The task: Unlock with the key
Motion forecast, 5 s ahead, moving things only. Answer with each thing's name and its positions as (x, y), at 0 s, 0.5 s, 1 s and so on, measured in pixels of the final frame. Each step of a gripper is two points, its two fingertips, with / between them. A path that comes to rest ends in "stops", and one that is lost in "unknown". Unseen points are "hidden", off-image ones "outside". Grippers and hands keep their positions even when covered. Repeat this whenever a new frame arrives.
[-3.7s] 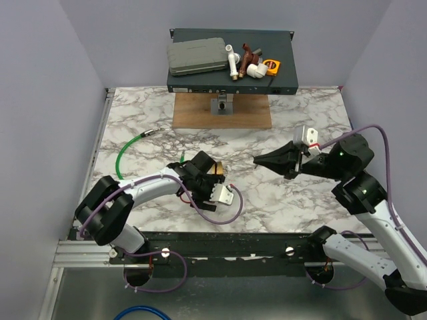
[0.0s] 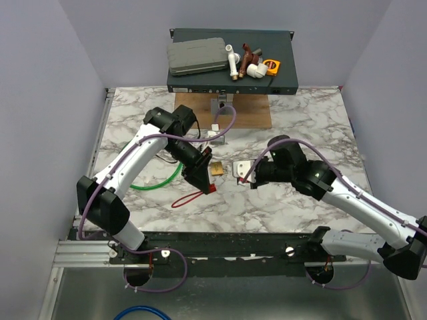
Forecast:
red cable padlock: (209, 190) (210, 191) (210, 192) (210, 193) (210, 194) (210, 195) (210, 196) (210, 197) stops
robot's left gripper: (210, 188)/(210, 191) (217, 193)/(216, 197) (215, 198)/(214, 202) (216, 201)/(214, 205) stops
robot's right gripper: (240, 171)/(240, 171) (232, 195)/(232, 195) (236, 196)/(236, 195) (235, 200)/(235, 199) (230, 201)/(230, 200) (228, 201)/(228, 201) (229, 199)/(229, 199) (230, 196)/(230, 196) (230, 198)/(230, 198) (227, 199)/(227, 198) (226, 202)/(226, 201)

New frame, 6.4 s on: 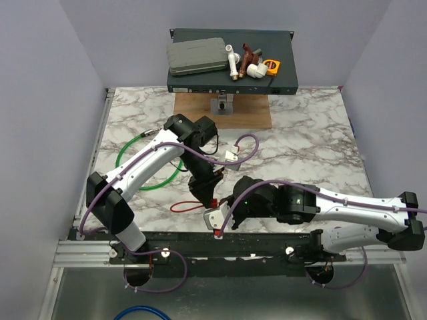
red cable padlock: (211, 203) (210, 200) (208, 196) (208, 196) (208, 195) (208, 195) (209, 193) (209, 192) (215, 176) (221, 159) (227, 142)
robot's left gripper: (211, 202)/(210, 207) (208, 195)/(208, 199) (207, 195)/(208, 198) (208, 195)/(208, 198) (208, 195)/(208, 198) (208, 194)/(209, 198) (208, 193)/(209, 196) (209, 190)/(210, 193) (211, 188)/(211, 192) (217, 177)/(216, 182) (232, 138)/(232, 145)
robot's right gripper: (221, 202)/(221, 201) (217, 195)/(217, 195) (217, 194)/(217, 194) (217, 195)/(217, 195) (216, 195)/(216, 195) (214, 194)/(214, 194) (214, 193)/(214, 193) (215, 191)/(215, 190) (216, 188)/(215, 188) (219, 179)/(218, 176) (190, 192)/(184, 181)

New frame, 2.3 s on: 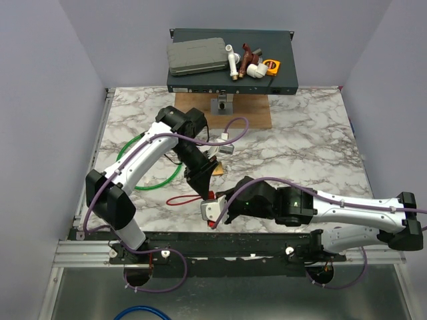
red cable padlock: (208, 195) (208, 194) (209, 193) (212, 182) (218, 166) (224, 149) (229, 134) (206, 123) (182, 112) (186, 105) (186, 107)
small silver key: hidden hidden hidden hidden hidden hidden (238, 131) (215, 119) (190, 105) (191, 96) (190, 97)
robot's left gripper: (208, 195)/(208, 198) (208, 193)/(209, 196) (208, 191)/(209, 194) (211, 188)/(212, 191) (212, 185)/(211, 190) (227, 156)/(227, 162) (230, 130)/(231, 137) (215, 111)/(217, 119) (181, 105)/(187, 113) (184, 102)/(190, 108) (184, 104)/(190, 110)
robot's right gripper: (215, 195)/(215, 195) (214, 193)/(214, 193) (215, 192)/(215, 192) (217, 188)/(217, 188) (215, 186)/(215, 186) (200, 187)/(197, 180) (187, 192)/(181, 170) (197, 188)/(203, 158) (200, 160)/(223, 133) (180, 152)/(200, 125) (185, 127)/(186, 126)

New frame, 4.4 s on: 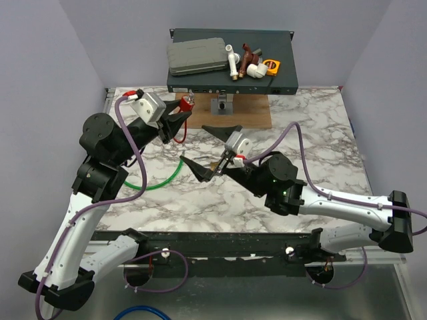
red cable padlock: (186, 105) (186, 106) (187, 112) (188, 114) (192, 124) (201, 142) (206, 145) (206, 151) (202, 151) (200, 148) (198, 152)
small silver key: (191, 96) (190, 97) (193, 104) (193, 106) (196, 118) (203, 139) (211, 141) (211, 146) (208, 147) (206, 143) (203, 147)
robot's left gripper: (183, 102)/(190, 108) (184, 103)/(190, 110) (186, 109)/(192, 115) (187, 112)/(192, 119) (185, 112)/(191, 119) (193, 137)/(200, 160) (202, 139)/(204, 162) (207, 148)/(205, 163) (207, 149)/(205, 167) (205, 142)/(205, 154) (207, 145)/(207, 151)
robot's right gripper: (181, 154)/(201, 126) (184, 129)/(186, 126) (186, 130)/(187, 128) (184, 139)/(195, 122) (178, 134)/(178, 133) (197, 150)/(197, 150) (196, 161)/(196, 160) (196, 165)/(196, 164) (191, 165)/(191, 164) stops

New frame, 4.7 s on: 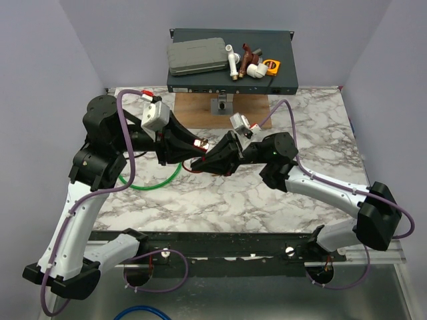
red cable padlock: (199, 147) (196, 155) (193, 163) (198, 170) (203, 175) (203, 175) (203, 176) (202, 177) (202, 178) (198, 182) (198, 179)
small silver key: (205, 142) (202, 150) (199, 157) (205, 163) (209, 167) (209, 170) (209, 172) (209, 172) (208, 173) (204, 178) (205, 175)
robot's left gripper: (206, 143)/(206, 150) (205, 147)/(206, 151) (195, 161)/(197, 164) (203, 175)/(203, 177) (205, 174)/(206, 175) (205, 174)/(206, 176) (205, 175)/(206, 177) (205, 174)/(206, 176) (205, 176)/(205, 179) (199, 183)/(199, 187) (198, 177)/(199, 181)
robot's right gripper: (192, 165)/(191, 165) (197, 167)/(194, 152) (222, 148)/(231, 126) (220, 145)/(226, 133) (213, 162)/(218, 145) (209, 168)/(212, 150) (206, 164)/(211, 149) (205, 160)/(211, 146) (211, 150)/(218, 139) (217, 144)/(220, 134) (215, 161)/(214, 152)

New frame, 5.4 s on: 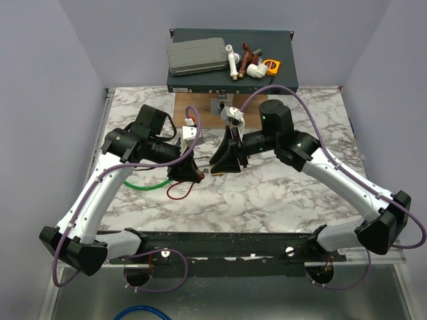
robot's right gripper: (211, 170)/(210, 163) (205, 172)/(205, 170) (205, 168)/(205, 168) (208, 169)/(208, 164) (209, 169)/(209, 167) stops

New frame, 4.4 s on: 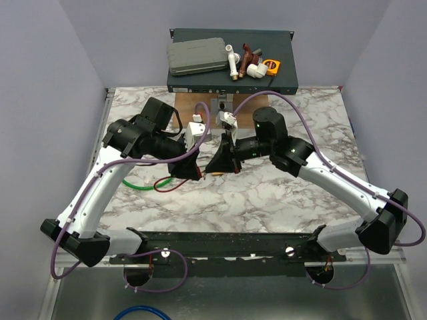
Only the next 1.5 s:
robot's left gripper: (200, 174)/(201, 177) (200, 168)/(201, 172) (206, 167)/(207, 170) (209, 168)/(209, 171)
robot's right gripper: (205, 170)/(205, 170) (205, 168)/(205, 168) (213, 167)/(213, 167) (214, 167)/(214, 167)

